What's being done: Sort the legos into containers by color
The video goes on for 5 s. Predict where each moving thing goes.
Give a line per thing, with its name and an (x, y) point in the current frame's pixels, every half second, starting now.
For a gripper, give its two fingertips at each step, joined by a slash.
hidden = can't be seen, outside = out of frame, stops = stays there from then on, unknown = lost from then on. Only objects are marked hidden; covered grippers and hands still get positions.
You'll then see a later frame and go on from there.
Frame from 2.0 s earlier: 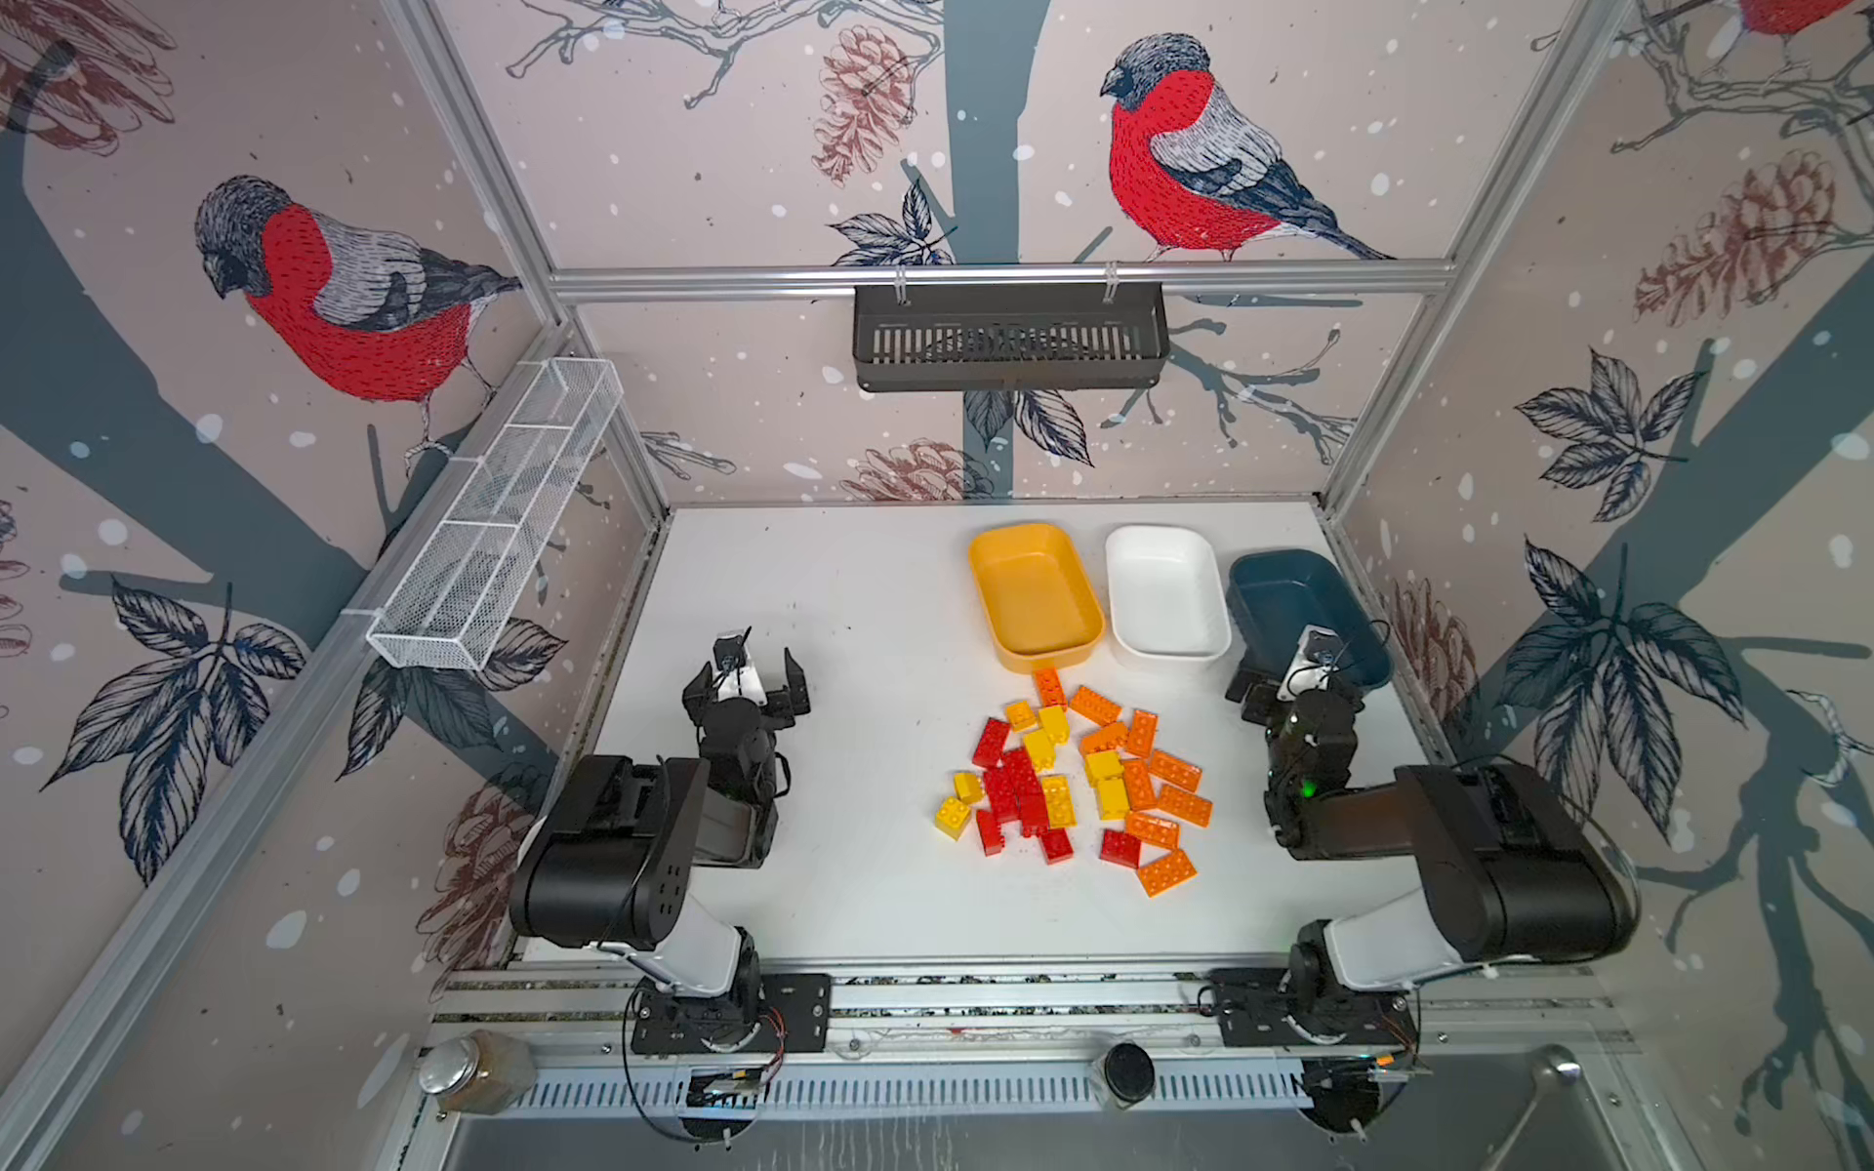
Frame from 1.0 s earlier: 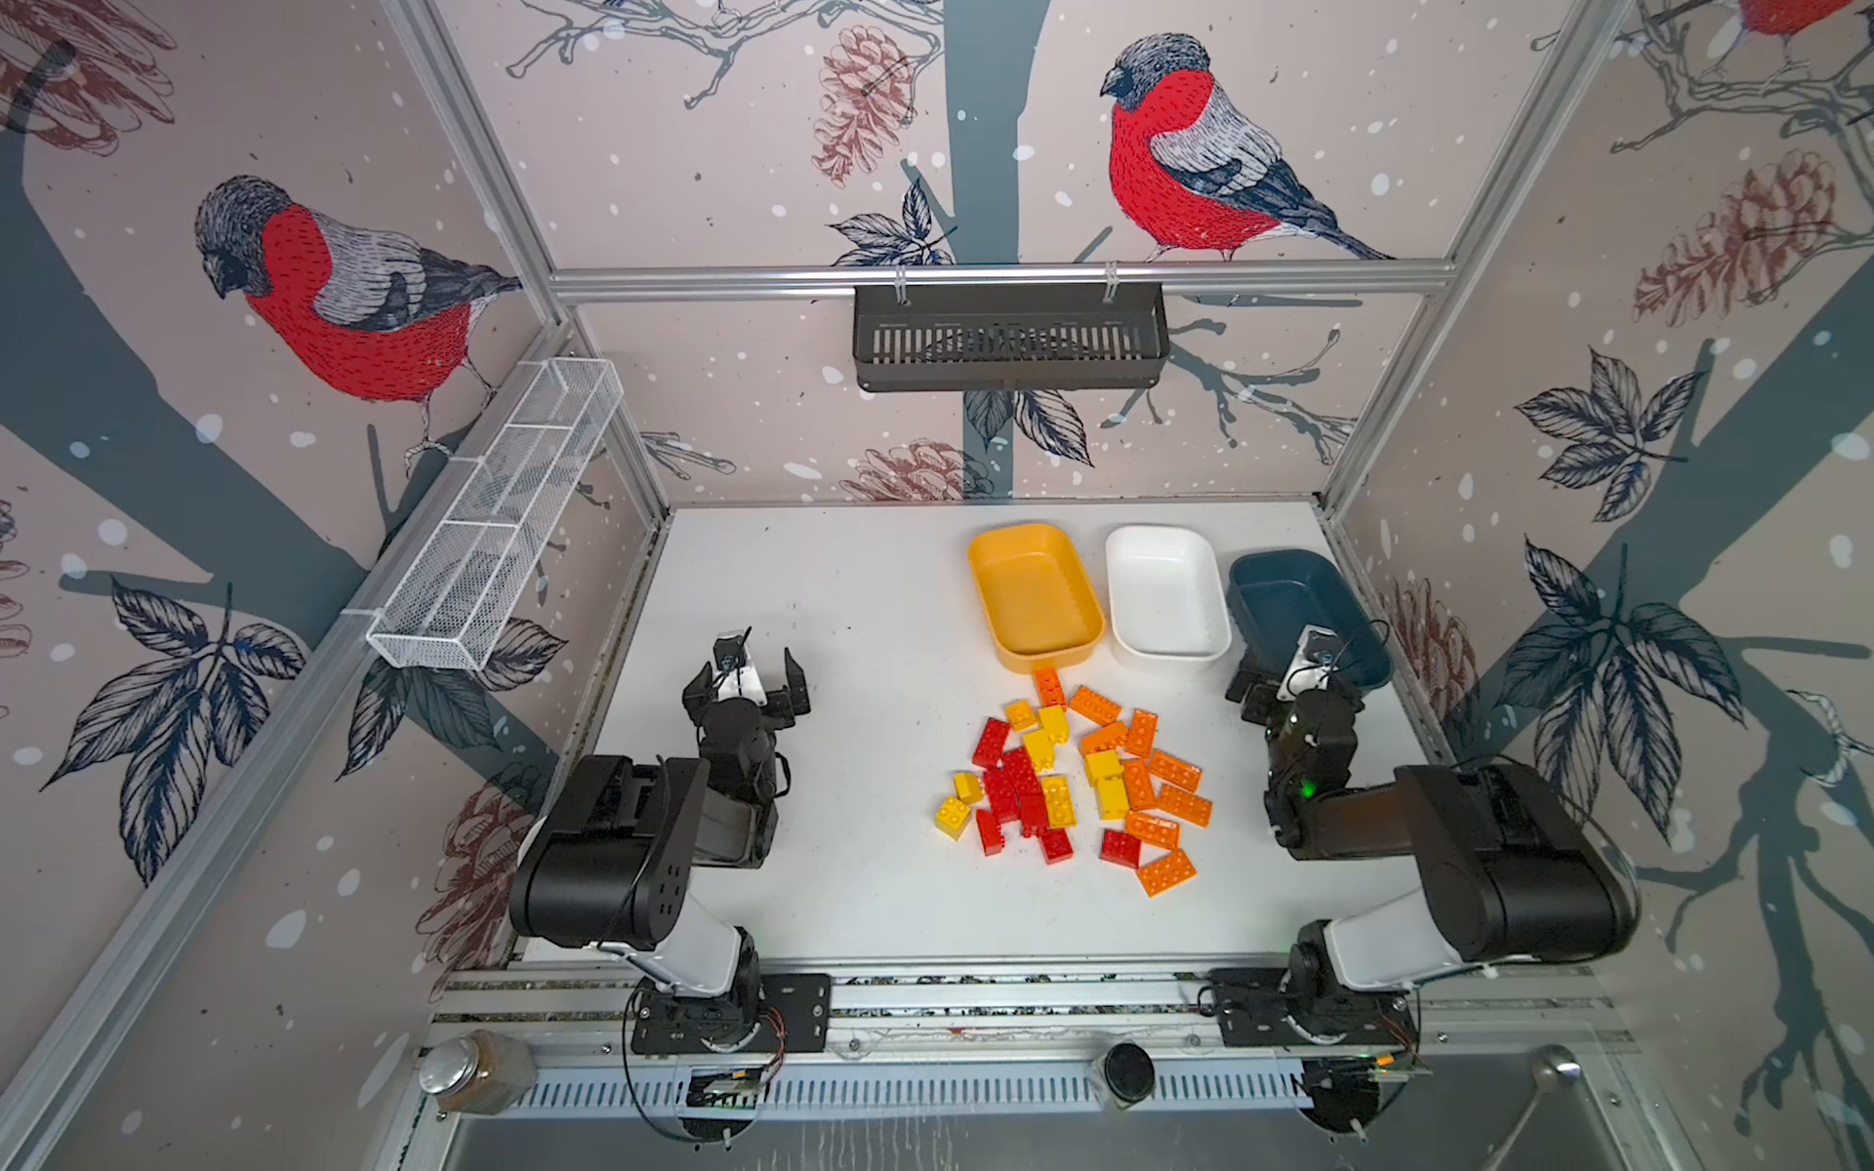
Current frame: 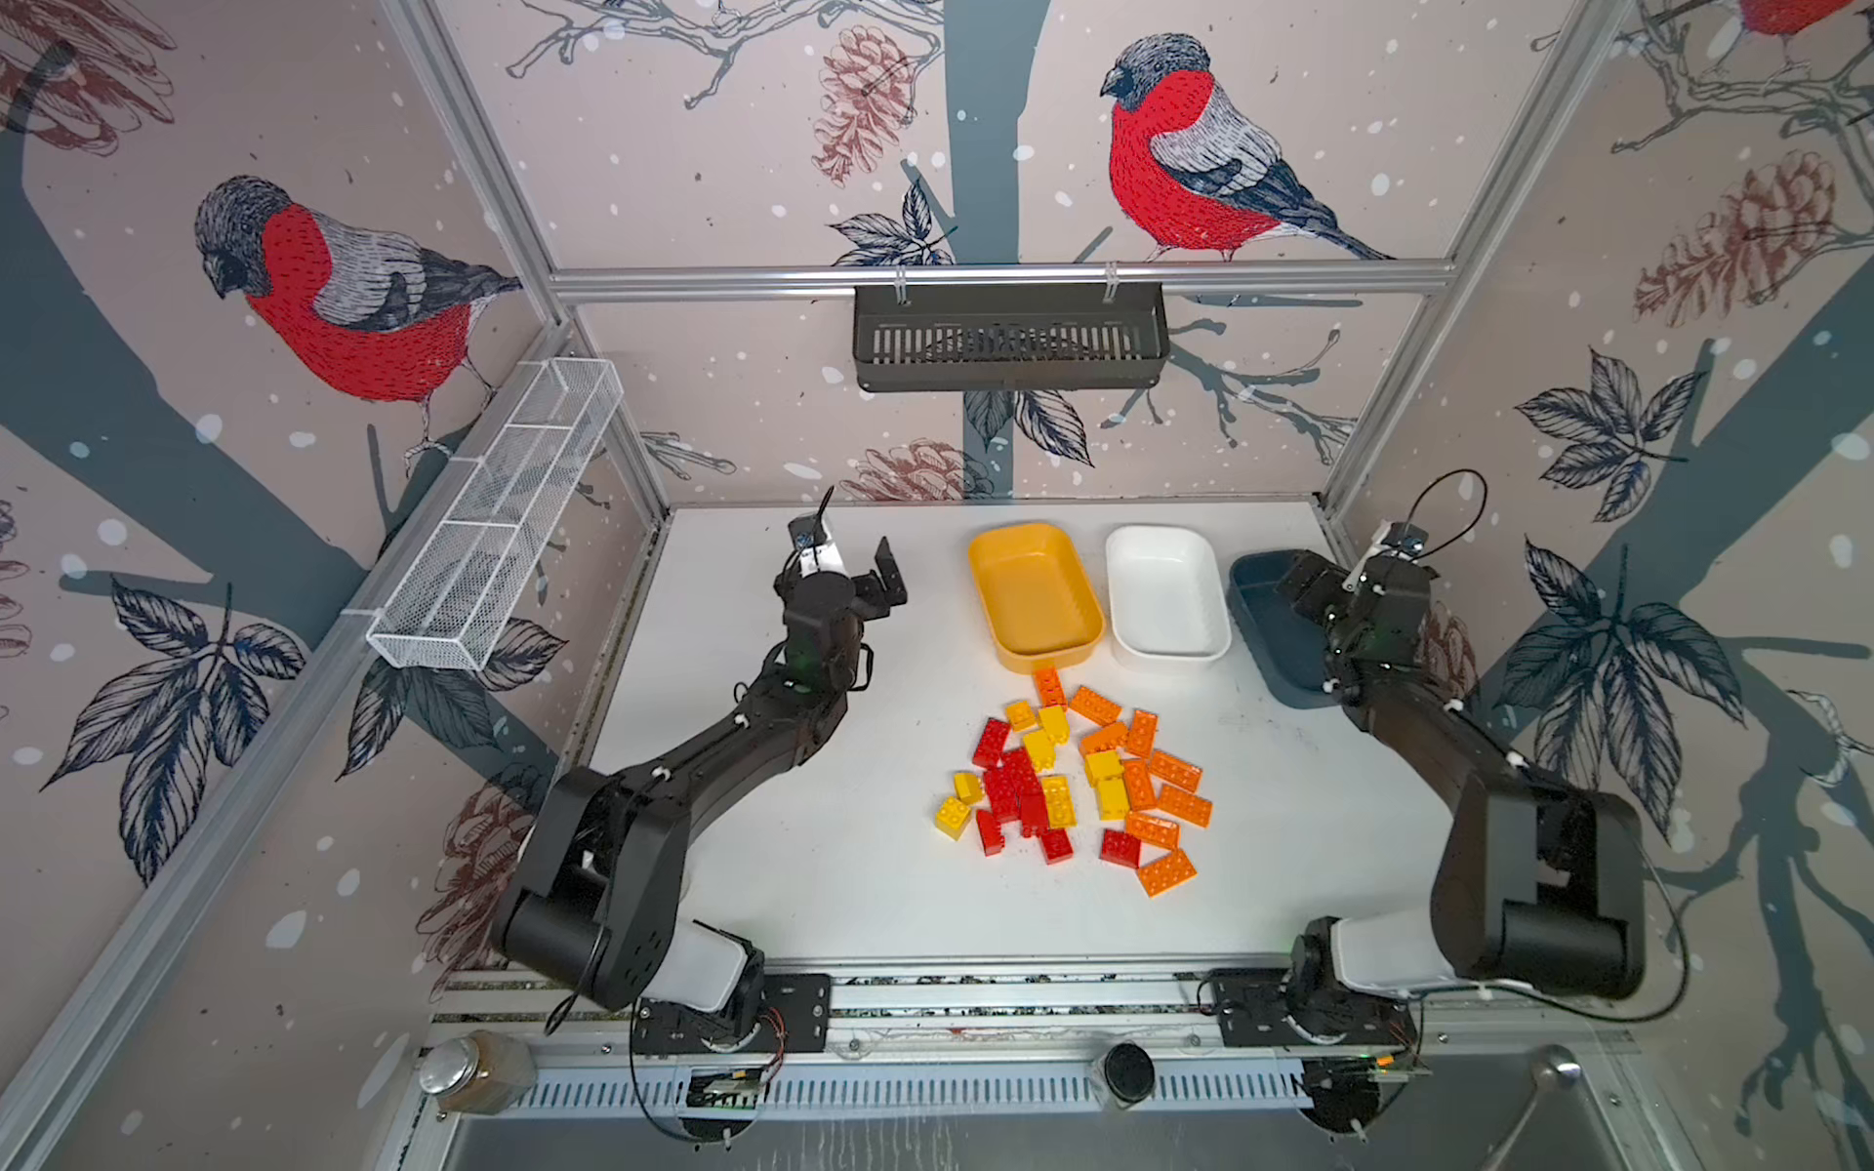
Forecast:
yellow container: (1034, 594) (1030, 594) (1011, 597) (969, 602) (928, 608) stops
white container: (1165, 594) (1153, 594) (1128, 596) (1087, 601) (1045, 605) stops
dark teal container: (1306, 626) (1280, 625) (1250, 624) (1213, 624) (1176, 624) (1159, 614) (1147, 602) (1145, 602) (1152, 605) stops
robot's left gripper: (810, 556)/(881, 541) (952, 579)/(1010, 565) (947, 587)/(1005, 575) (883, 611)/(941, 597) (861, 606)/(923, 597) (843, 605)/(905, 595) (860, 600)/(892, 597) (874, 592)/(887, 592) (865, 597)/(886, 596) (870, 612)/(890, 610) (847, 596)/(890, 587)
robot's right gripper: (1296, 554)/(1362, 588) (1192, 572)/(1249, 591) (1112, 575)/(1163, 580) (1044, 583)/(1093, 587) (1058, 556)/(1112, 566) (1190, 580)/(1242, 588) (1179, 590)/(1194, 591) (1165, 590)/(1178, 591) (1188, 586)/(1205, 587) (1173, 587)/(1187, 586) (1186, 588)/(1243, 588)

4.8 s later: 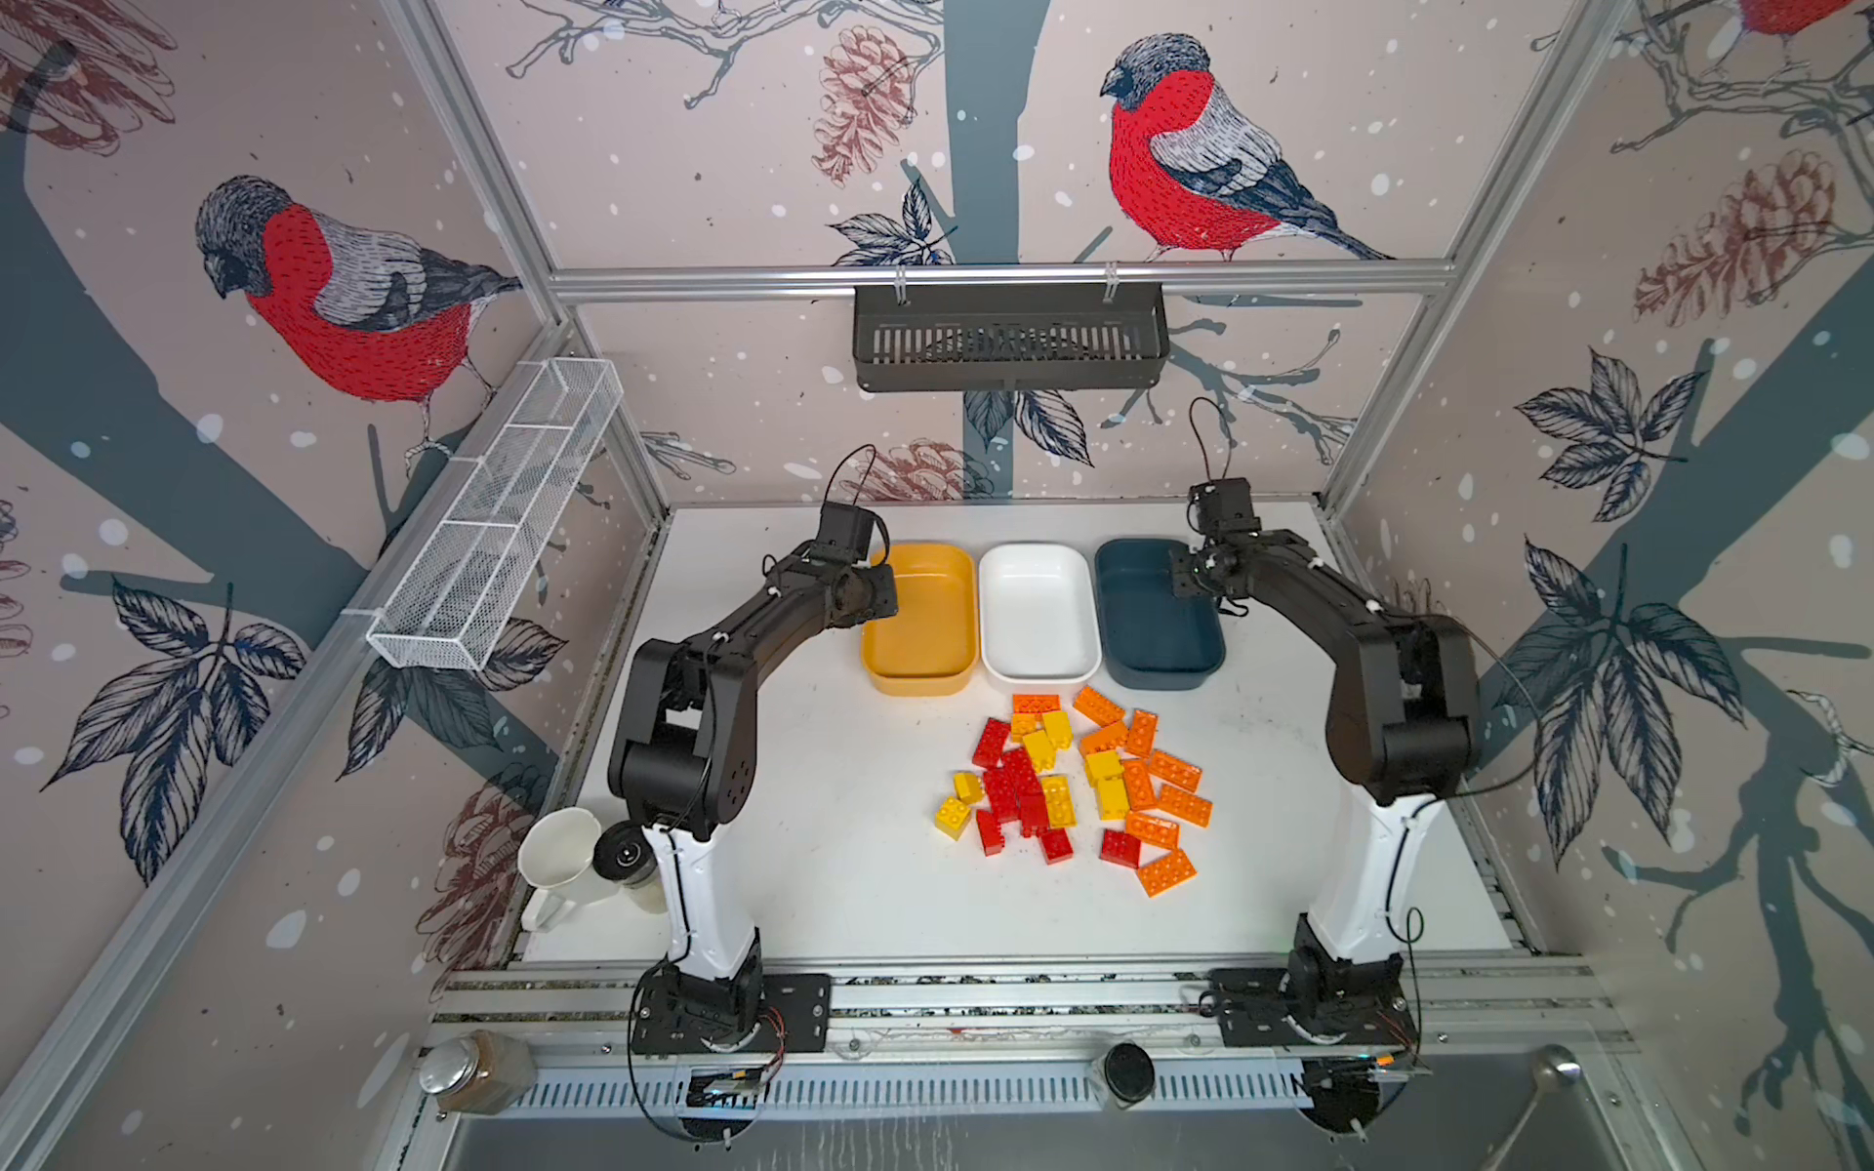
orange lego brick: (1171, 770) (1171, 770) (1173, 772) hidden hidden hidden (1160, 638) stops
robot's left gripper: (862, 601)/(891, 596) (827, 595)/(890, 577) (833, 588)/(895, 570) (831, 590)/(892, 571) (832, 591)/(893, 572) (837, 593)/(899, 576) (894, 617)/(961, 615) (908, 672)/(974, 675) stops
robot's right gripper: (1175, 577)/(1212, 575) (1178, 680)/(1240, 692) (1148, 757)/(1202, 758) (1158, 758)/(1221, 764) (1174, 764)/(1224, 777) (1180, 724)/(1228, 739) (1158, 604)/(1205, 617) (1165, 625)/(1236, 641) (1120, 761)/(1177, 766) (1083, 808)/(1127, 802) (1091, 798)/(1124, 795)

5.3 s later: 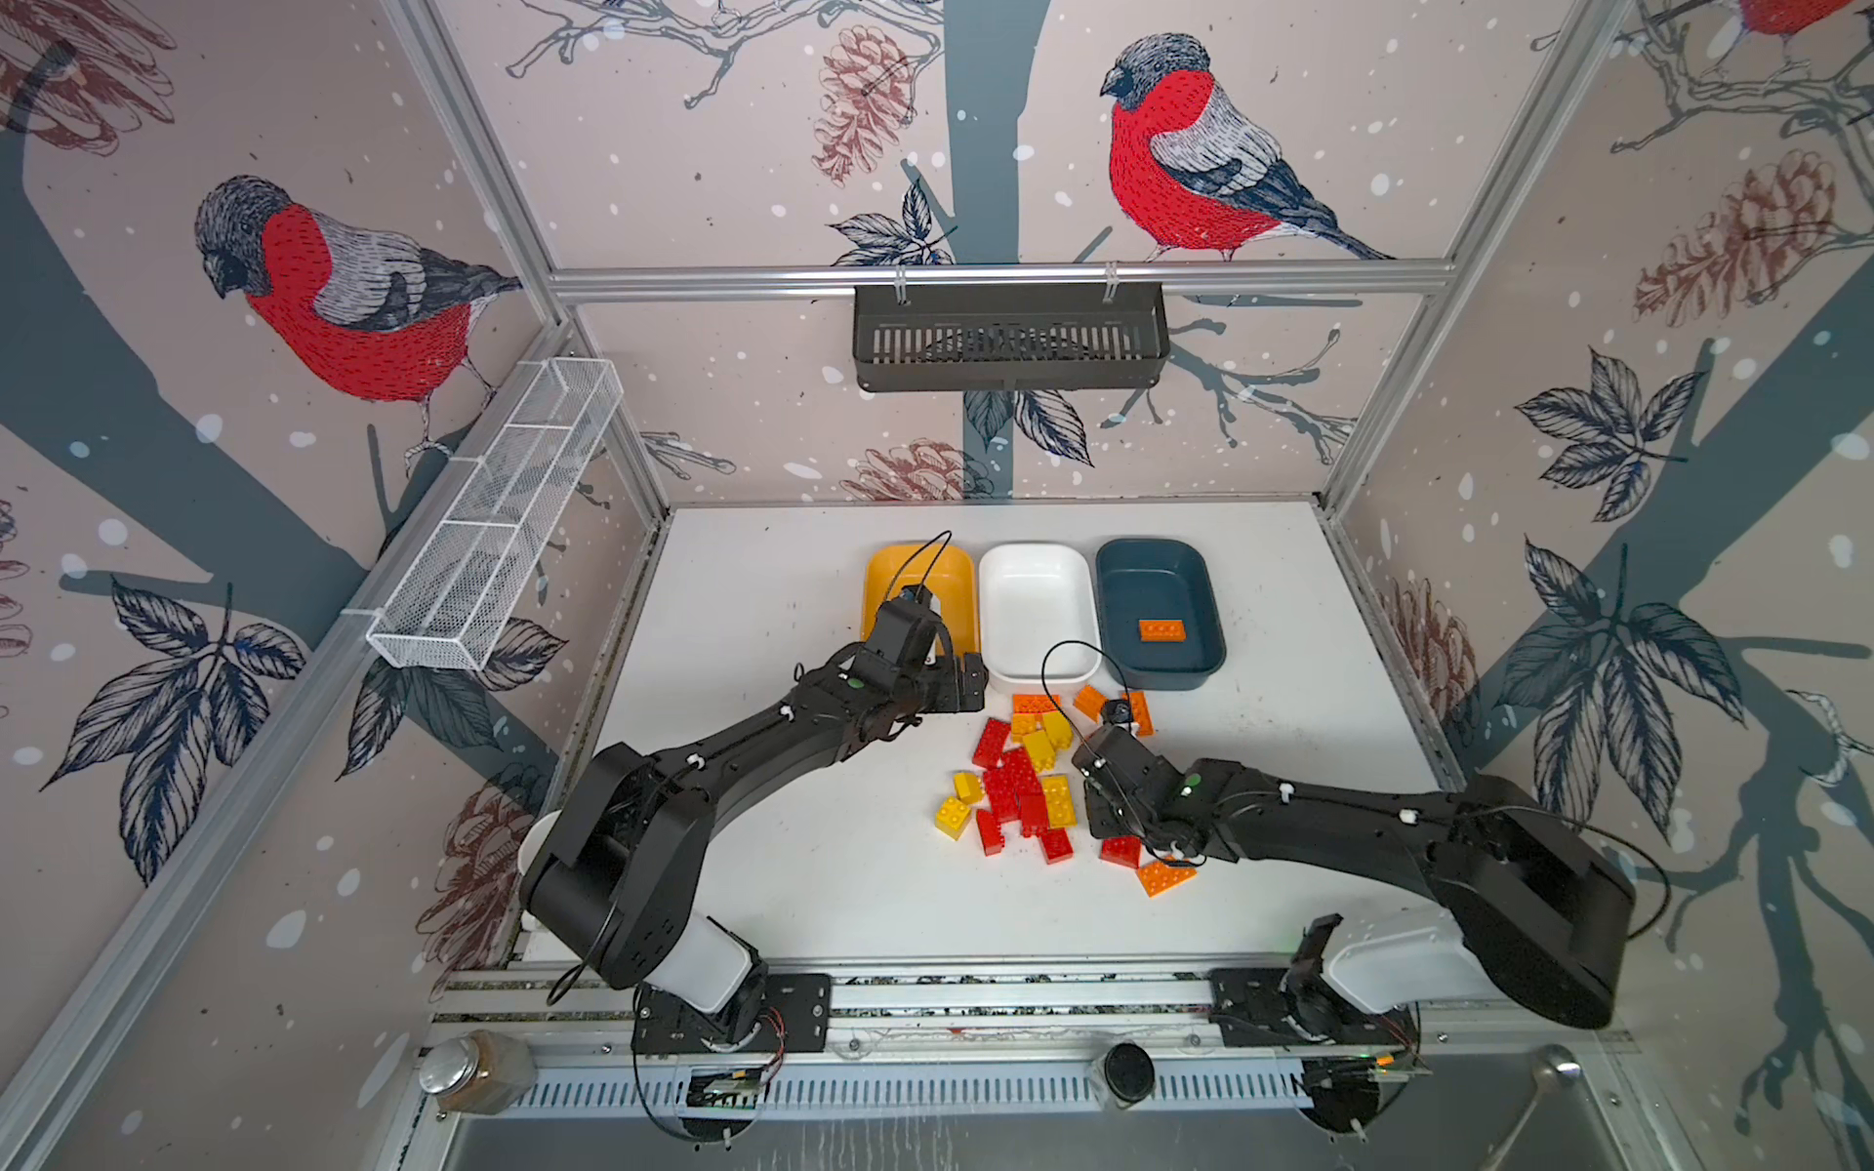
yellow lego brick: hidden (1084, 725) (1057, 603) (1037, 602) stops
red lego brick: (990, 831) (990, 831) (990, 831) hidden hidden hidden hidden hidden hidden (931, 642) (931, 644)
robot's left gripper: (921, 677)/(985, 675) (929, 681)/(993, 694) (971, 737)/(1024, 780) (979, 797)/(1016, 855) (986, 811)/(1010, 857) (989, 808)/(1007, 843) (976, 742)/(1002, 771) (939, 630)/(974, 642) (911, 588)/(945, 588) (905, 581)/(969, 581) (893, 581)/(959, 581)
robot's right gripper: (1094, 796)/(1118, 793) (1096, 699)/(1119, 696) (1049, 600)/(1071, 598) (1071, 590)/(1137, 591) (1171, 596)/(1234, 623) (1170, 593)/(1234, 617) (1153, 598)/(1214, 618) (1124, 599)/(1185, 612) (1109, 618)/(1172, 629) (1114, 629)/(1178, 641) (1137, 682)/(1204, 697)

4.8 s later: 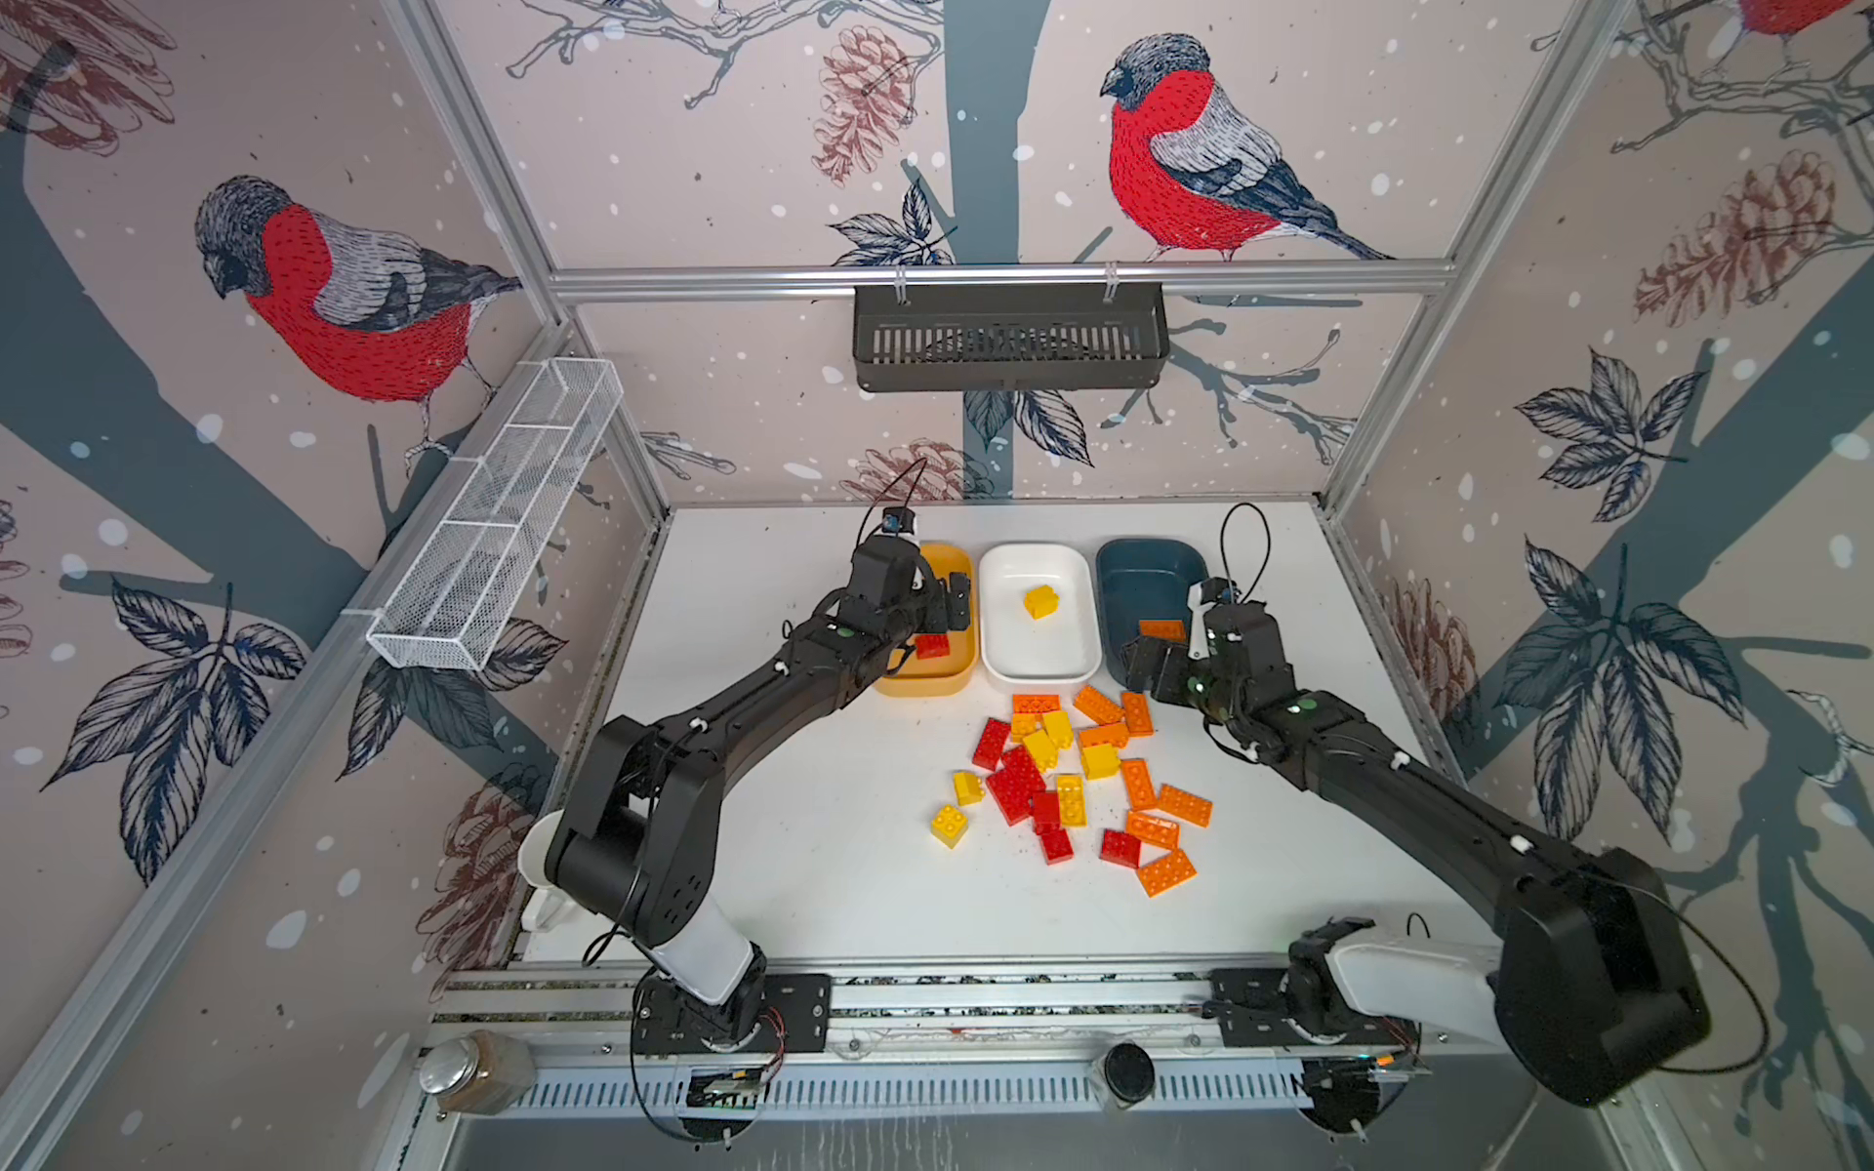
orange lego brick: (1183, 805) (1183, 805) (1183, 805) hidden hidden hidden hidden hidden hidden (1151, 650) (1154, 652)
robot's left gripper: (901, 582)/(967, 582) (888, 580)/(955, 579) (886, 587)/(952, 583) (885, 589)/(951, 584) (889, 592)/(953, 587) (890, 597)/(954, 592) (890, 595)/(954, 590) (887, 593)/(952, 587) (876, 596)/(942, 588) (864, 605)/(931, 596) (865, 607)/(932, 599)
robot's right gripper: (1123, 650)/(1188, 663) (1154, 744)/(1224, 762) (1155, 780)/(1221, 803) (1160, 785)/(1222, 806) (1174, 792)/(1234, 813) (1164, 798)/(1227, 815) (1167, 792)/(1217, 804) (1163, 728)/(1212, 739) (1110, 631)/(1155, 635) (1104, 608)/(1152, 611) (1117, 633)/(1171, 636)

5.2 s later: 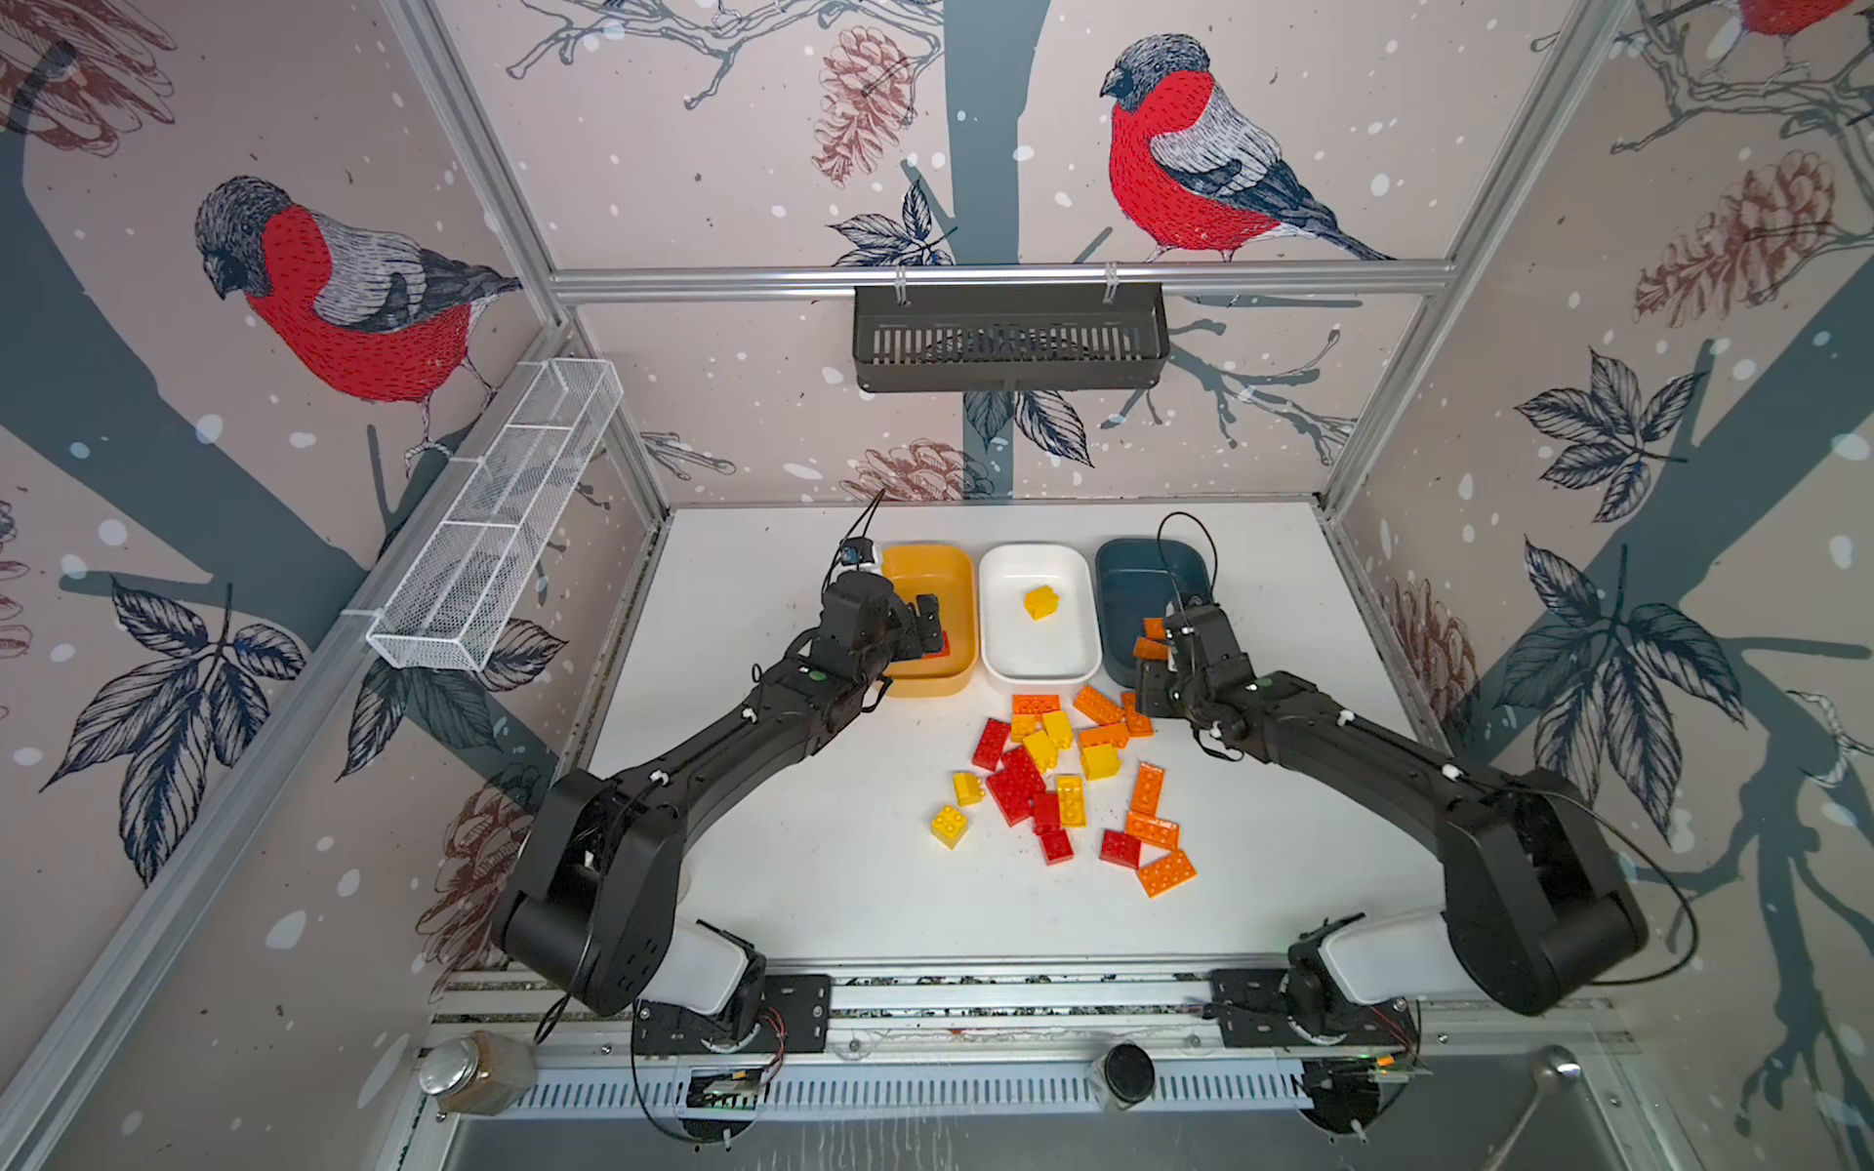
orange lego brick: (1136, 711) (1136, 711) hidden hidden hidden hidden (1154, 616) (1121, 609) stops
robot's left gripper: (867, 609)/(934, 600) (870, 609)/(937, 600) (865, 607)/(932, 599) (865, 609)/(932, 601) (866, 611)/(932, 602) (898, 618)/(966, 620) (921, 670)/(987, 681) (951, 727)/(990, 737) (984, 735)/(1014, 745) (990, 726)/(1012, 734) (963, 663)/(987, 668)
robot's right gripper: (1137, 679)/(1183, 681) (1124, 718)/(1165, 718) (1115, 708)/(1150, 708) (1129, 727)/(1167, 726) (1129, 724)/(1158, 725) (1143, 681)/(1167, 682) (1146, 623)/(1169, 627) (1110, 583)/(1165, 587) (1172, 588)/(1244, 606) (1175, 606)/(1243, 625) (1088, 659)/(1154, 652)

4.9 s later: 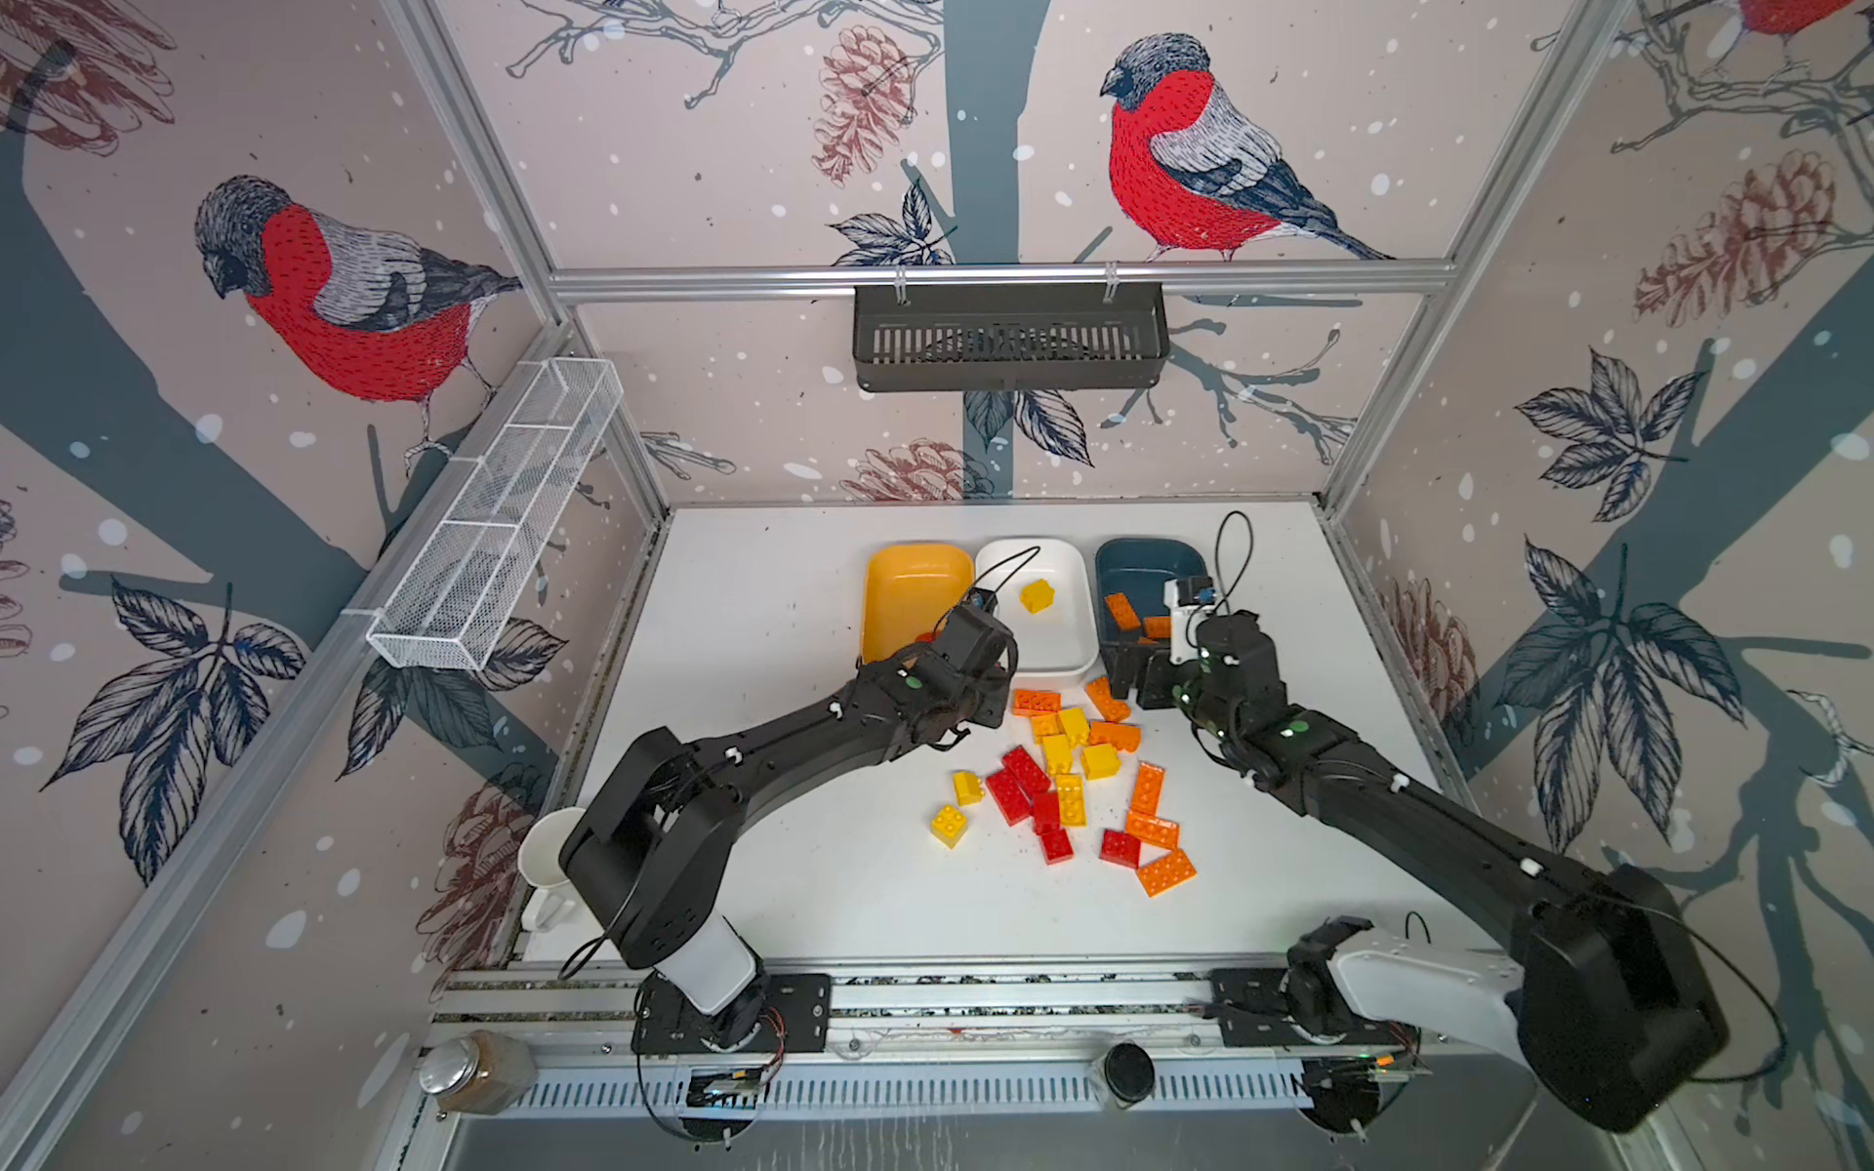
yellow lego brick: (1098, 761) (1098, 761) hidden hidden hidden hidden hidden hidden (1016, 606) stops
robot's left gripper: (971, 676)/(996, 683) (903, 603)/(927, 603) (895, 581)/(944, 579) (887, 590)/(955, 586) (887, 590)/(956, 586) (894, 592)/(963, 587) (902, 646)/(969, 640) (925, 728)/(987, 722) (941, 775)/(984, 771) (969, 776)/(1001, 777) (950, 781)/(985, 791)
robot's right gripper: (1104, 646)/(1170, 645) (1065, 711)/(1131, 704) (1075, 762)/(1132, 756) (1075, 758)/(1118, 753) (1084, 761)/(1117, 755) (1073, 683)/(1104, 678) (1027, 605)/(1056, 601) (1000, 603)/(1048, 594) (1043, 594)/(1110, 594) (1076, 593)/(1143, 602) (1109, 585)/(1174, 602)

